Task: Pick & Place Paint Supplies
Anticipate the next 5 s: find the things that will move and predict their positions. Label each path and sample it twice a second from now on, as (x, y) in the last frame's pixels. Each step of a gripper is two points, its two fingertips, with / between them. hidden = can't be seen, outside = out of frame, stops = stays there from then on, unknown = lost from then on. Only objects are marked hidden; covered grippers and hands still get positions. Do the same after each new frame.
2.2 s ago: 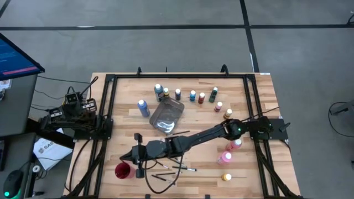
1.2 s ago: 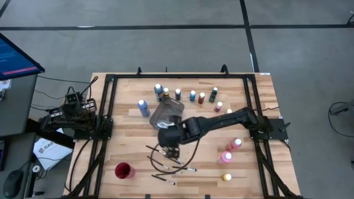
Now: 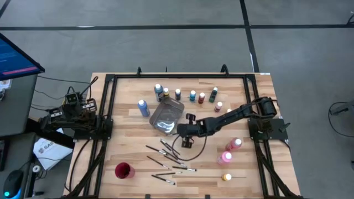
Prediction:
thick black paintbrush: (184, 169) (184, 169) (184, 169) (184, 169) (184, 169) (184, 169) (184, 168) (182, 168) (172, 170) (163, 173) (151, 173)
slender black paintbrush: (178, 134) (178, 140) (179, 146) (176, 148) stops
robot's right gripper: (180, 130)/(180, 130) (183, 131)/(183, 131) (186, 147)/(186, 147) (182, 157)/(182, 157) (191, 169)/(193, 163) (195, 175)/(197, 167) (196, 171)/(197, 167) (198, 168)/(198, 168) (189, 177)/(189, 177) (169, 185)/(169, 185) (160, 182)/(160, 182)

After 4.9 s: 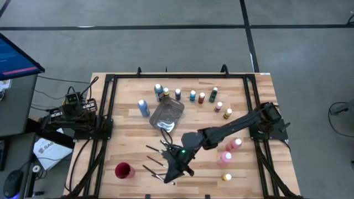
thick black paintbrush: (155, 174) (135, 174) (124, 175) (128, 174) (128, 173) (127, 172) stops
robot's right gripper: (164, 183)/(164, 183) (136, 185)/(136, 185) (131, 184)/(131, 184) (134, 181)/(134, 181) (136, 181)/(136, 181) (134, 179)/(136, 180) (131, 175)/(135, 177) (176, 179)/(180, 173) (176, 193)/(180, 184) (175, 188)/(177, 180) (174, 188)/(175, 180)

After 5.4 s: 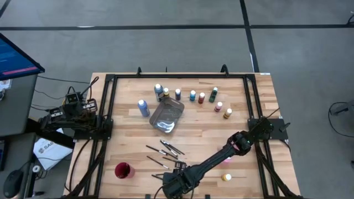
flat black paintbrush: (164, 180) (164, 180) (164, 180) (163, 180) (167, 180) (163, 189) (140, 185) (135, 179) (132, 176) (130, 173) (129, 173)
robot's right gripper: (172, 186)/(173, 178) (174, 187)/(175, 180) (176, 187)/(177, 181) (178, 183)/(178, 183) (178, 181)/(178, 181) (176, 193)/(176, 193) (150, 192)/(150, 192) (144, 184)/(144, 184) (137, 183)/(137, 183) (133, 179)/(133, 179) (134, 182)/(134, 182)

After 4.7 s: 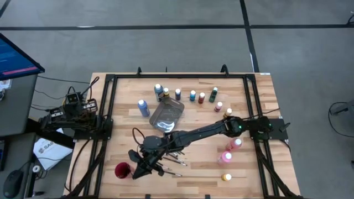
thin black paintbrush: (169, 172) (169, 172) (169, 172) (169, 172) (169, 172) (169, 172) (169, 172) (169, 172) (169, 172) (169, 175) (161, 183)
robot's right gripper: (133, 179)/(133, 179) (133, 181)/(133, 181) (132, 179)/(133, 180) (130, 177)/(133, 178) (165, 181)/(167, 178) (182, 181)/(183, 175) (181, 180)/(182, 171) (182, 180)/(183, 172) (184, 176)/(184, 174) (185, 178)/(185, 178) (179, 189)/(179, 189)

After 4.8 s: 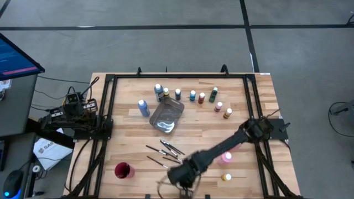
thin black paintbrush: (170, 184) (148, 182) (138, 180) (133, 177) (131, 174) (131, 171) (129, 170) (128, 170) stops
robot's right gripper: (185, 188)/(185, 188) (161, 191)/(161, 191) (145, 187)/(145, 187) (137, 181)/(137, 181) (137, 180)/(137, 180) (135, 178)/(135, 178) (133, 173)/(133, 173) (131, 170)/(133, 172) (139, 170)/(142, 169) (174, 171)/(175, 168) (185, 170)/(187, 162)

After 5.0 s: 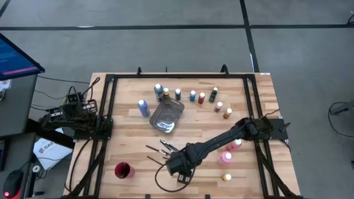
thin black paintbrush: (175, 161) (175, 161) (175, 161) (174, 163) (155, 169) (137, 173) (132, 166) (129, 172) (126, 177) (126, 174) (126, 173)
robot's right gripper: (185, 170)/(187, 162) (187, 169)/(189, 161) (188, 166)/(189, 163) (189, 169)/(189, 169) (178, 187)/(178, 187) (147, 186)/(147, 186) (136, 181)/(136, 181) (129, 191)/(129, 191) (128, 187)/(128, 187) (125, 180)/(125, 180) (125, 180)/(125, 180)

